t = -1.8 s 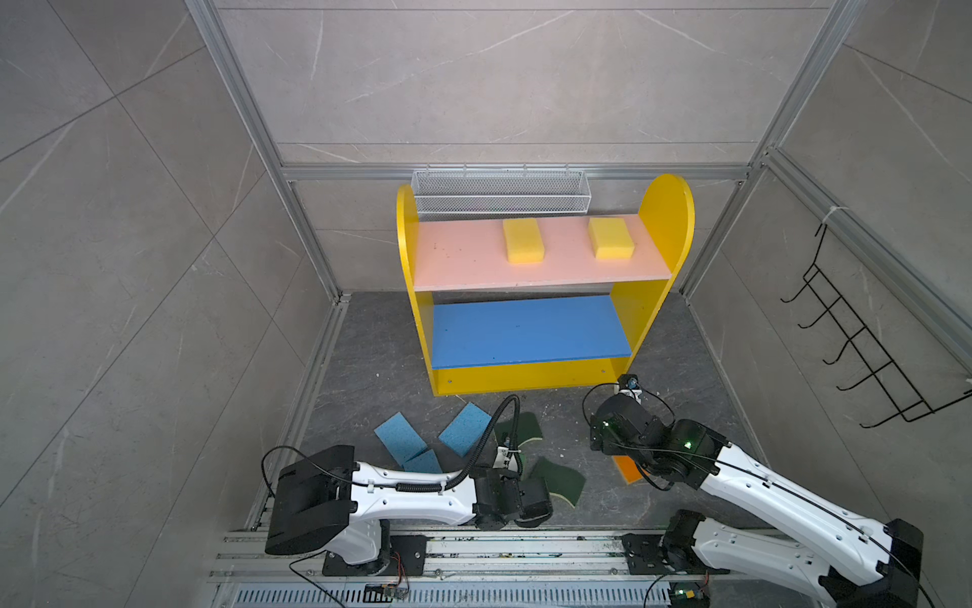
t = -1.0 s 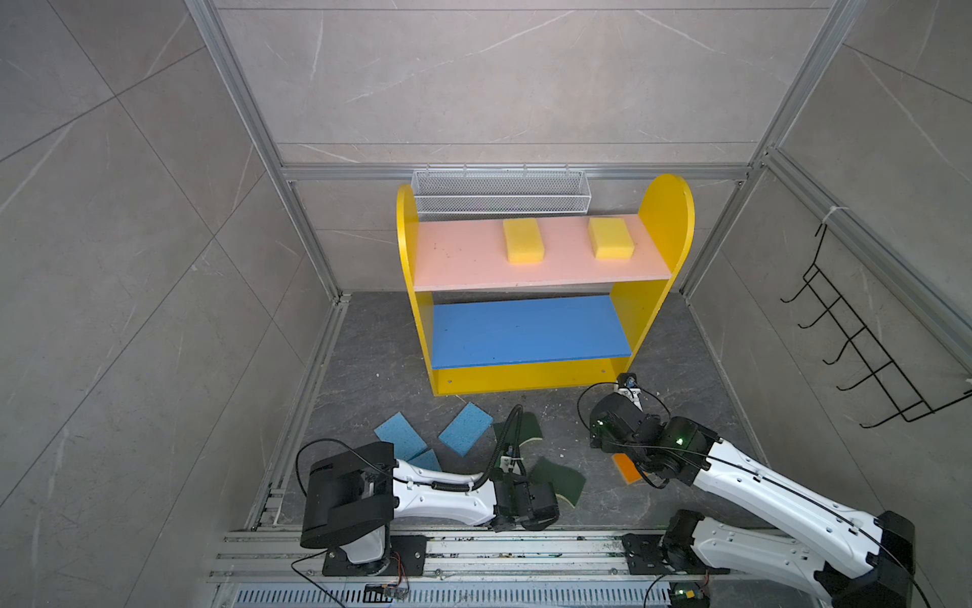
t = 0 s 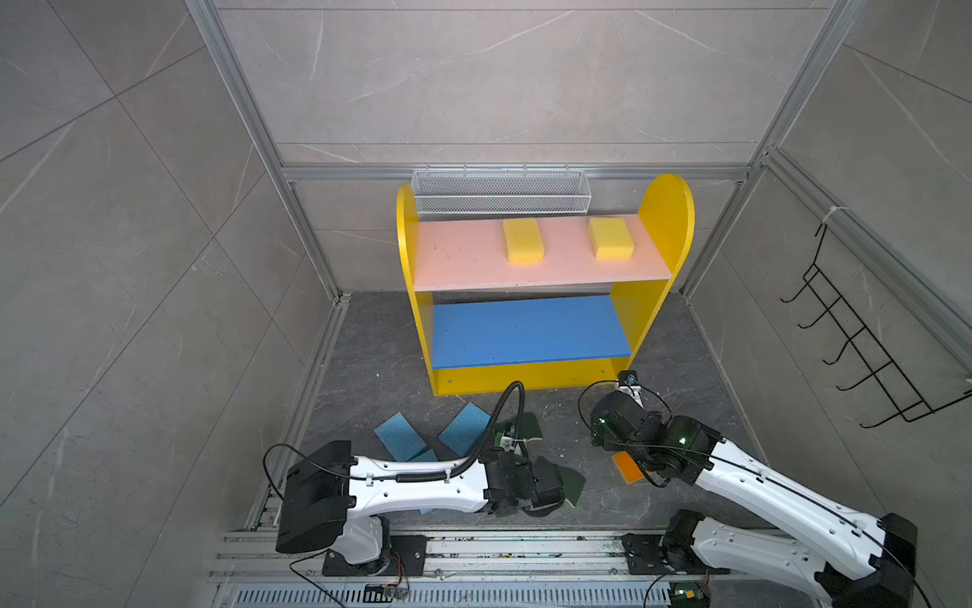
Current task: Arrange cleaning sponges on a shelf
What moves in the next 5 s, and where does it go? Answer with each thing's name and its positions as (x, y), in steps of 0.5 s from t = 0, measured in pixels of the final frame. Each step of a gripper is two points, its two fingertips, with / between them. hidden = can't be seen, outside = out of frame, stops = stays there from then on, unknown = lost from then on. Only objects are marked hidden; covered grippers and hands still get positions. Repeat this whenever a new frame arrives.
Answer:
green and yellow rectangular sponge: (509, 445) (499, 381) (484, 312) (460, 248) (463, 230) (465, 227) (462, 226) hidden hidden hidden hidden
robot's left gripper: (492, 479)/(517, 484) (484, 419)/(514, 426) (459, 341)/(491, 348) (442, 284)/(472, 287) (452, 258)/(479, 259) (447, 253)/(474, 253) (446, 254)/(473, 253) (438, 255)/(470, 253) (434, 259)/(469, 257) stops
robot's right gripper: (596, 419)/(638, 419) (594, 411)/(635, 408) (577, 412)/(614, 403) (573, 414)/(607, 402) (570, 410)/(604, 395) stops

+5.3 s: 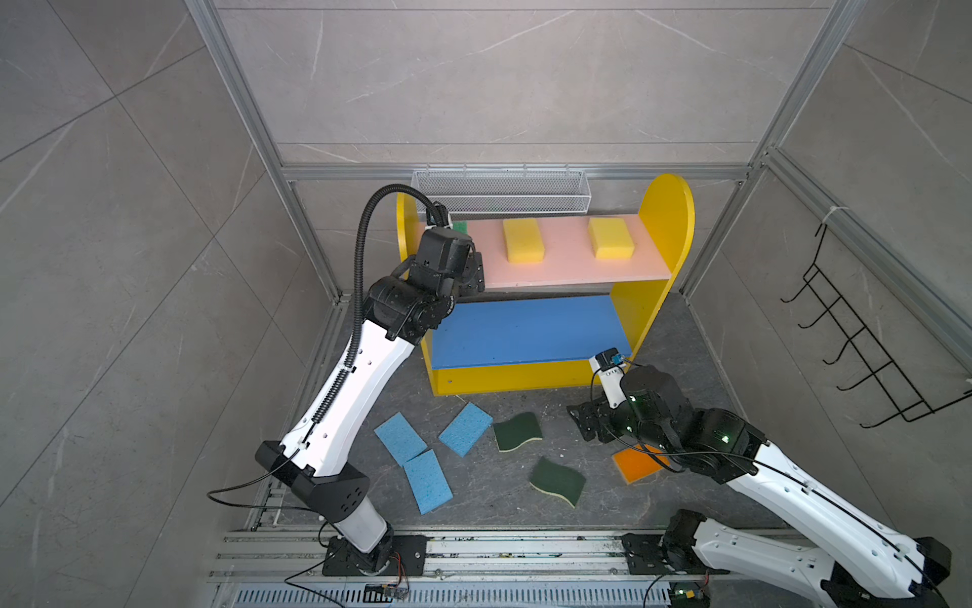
robot's left gripper: (436, 267)/(474, 263) (424, 284)/(466, 282) (409, 354)/(448, 356) (409, 419)/(443, 419) (416, 441)/(448, 440) (431, 440)/(463, 440) (432, 439)/(463, 439) (433, 438)/(464, 439) (431, 438)/(463, 438) stops
robot's right gripper: (568, 409)/(601, 394) (573, 410)/(607, 397) (582, 416)/(617, 406) (586, 435)/(620, 430) (588, 455)/(623, 452) (591, 471)/(626, 468) (569, 492)/(602, 482) (566, 509)/(597, 492) (553, 501)/(586, 484) (544, 498)/(576, 479) (537, 491)/(568, 472)

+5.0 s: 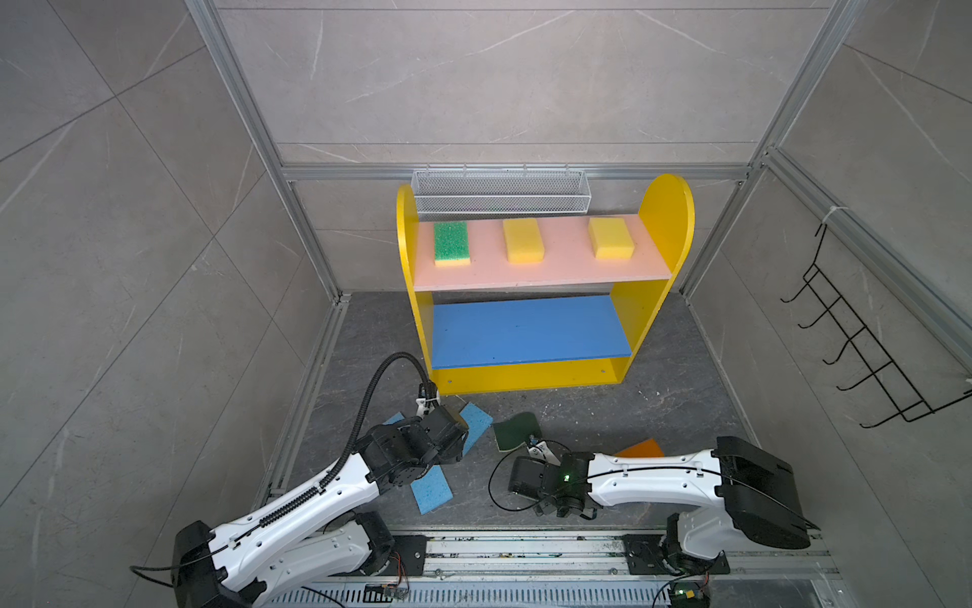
dark green wavy sponge: hidden (571, 476) (577, 468) (579, 466) (578, 465) (577, 464) (576, 462) (576, 461) (571, 429) (569, 400) (575, 378)
robot's right gripper: (537, 491)/(568, 472) (542, 472)/(575, 457) (558, 450)/(592, 440) (568, 464)/(604, 457) (569, 488)/(607, 485) (568, 488)/(606, 486) (564, 485)/(599, 481) (567, 479)/(595, 476) (558, 452)/(587, 448) (558, 420)/(588, 413) (563, 395)/(594, 390)

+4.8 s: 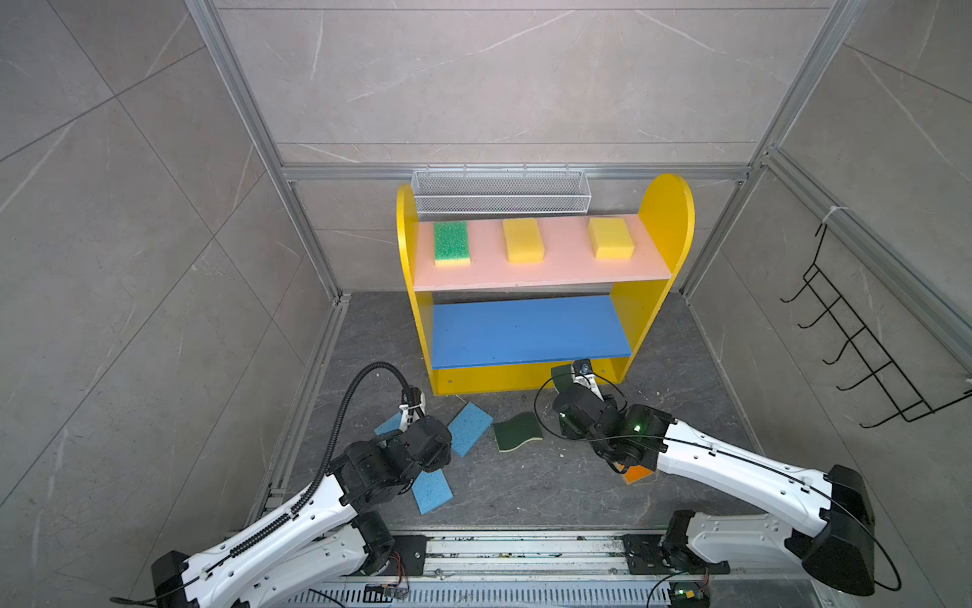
dark green wavy sponge: (573, 388) (578, 364) (585, 346) (588, 336) stops
robot's left gripper: (413, 437)/(445, 435) (419, 420)/(452, 419) (431, 404)/(464, 406) (442, 395)/(474, 398) stops
robot's right gripper: (563, 407)/(594, 401) (567, 380)/(597, 376) (577, 360)/(606, 360) (577, 349)/(606, 349) (579, 343)/(607, 344) stops

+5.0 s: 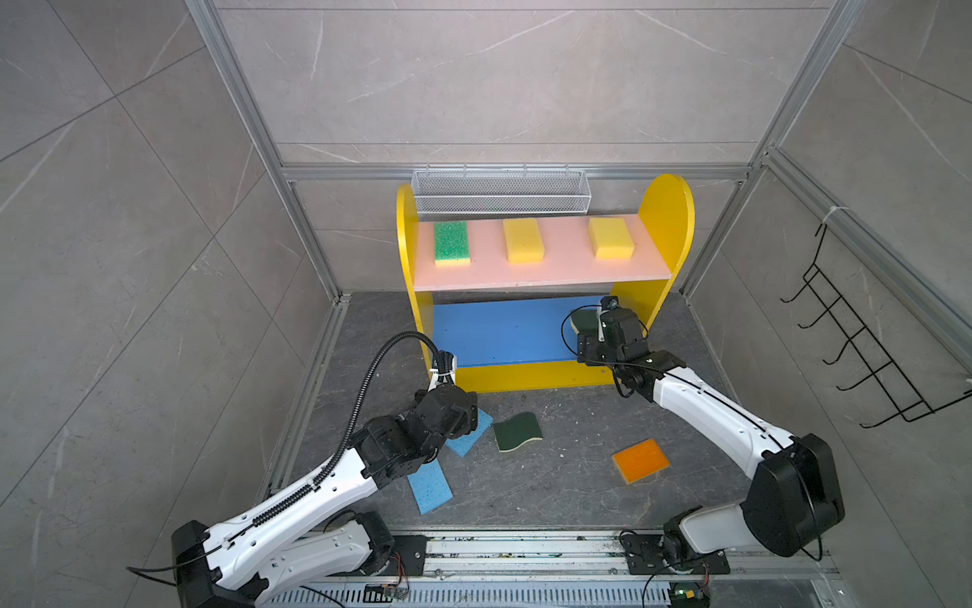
robot's left gripper: (443, 393)/(475, 396) (439, 404)/(470, 406) (450, 418)/(481, 423) (456, 422)/(486, 427) (464, 426)/(493, 431) stops
robot's right gripper: (579, 340)/(611, 339) (582, 358)/(616, 356) (586, 407)/(620, 405) (605, 435)/(641, 440) (623, 456)/(660, 473) (618, 455)/(652, 479) (611, 450)/(645, 478) (608, 450)/(641, 482) (612, 453)/(643, 486) (617, 462)/(641, 485) (611, 465)/(630, 477)

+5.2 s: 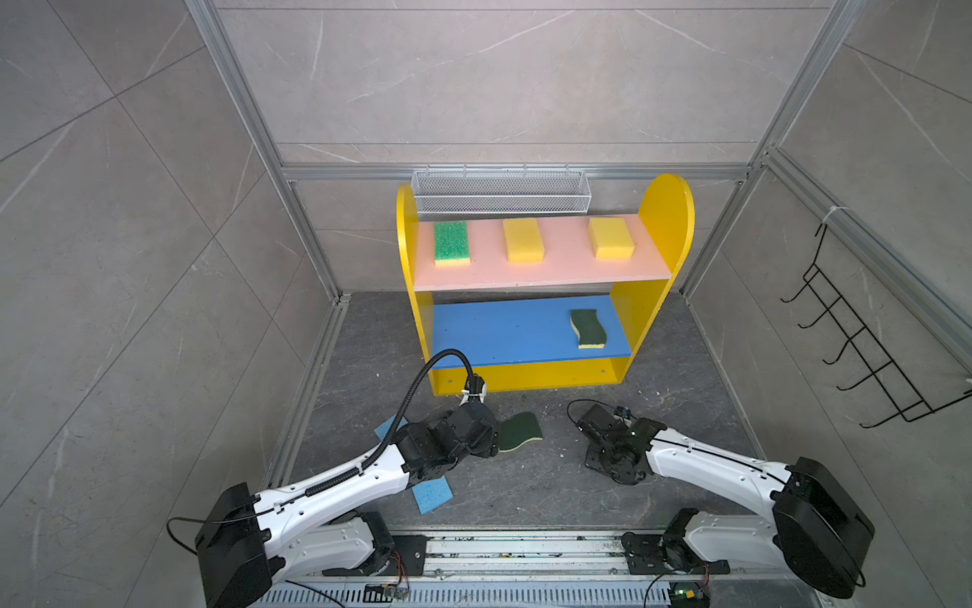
orange sponge: hidden hidden (556, 371) (540, 354) (525, 337) stops
robot's left gripper: (468, 421)/(498, 428) (464, 419)/(495, 426) (458, 421)/(488, 427) (447, 426)/(477, 431) stops
robot's right gripper: (592, 459)/(612, 467) (568, 425)/(590, 426) (547, 398)/(569, 395) (527, 379)/(547, 374) (519, 361)/(539, 355) (520, 345)/(540, 340) stops

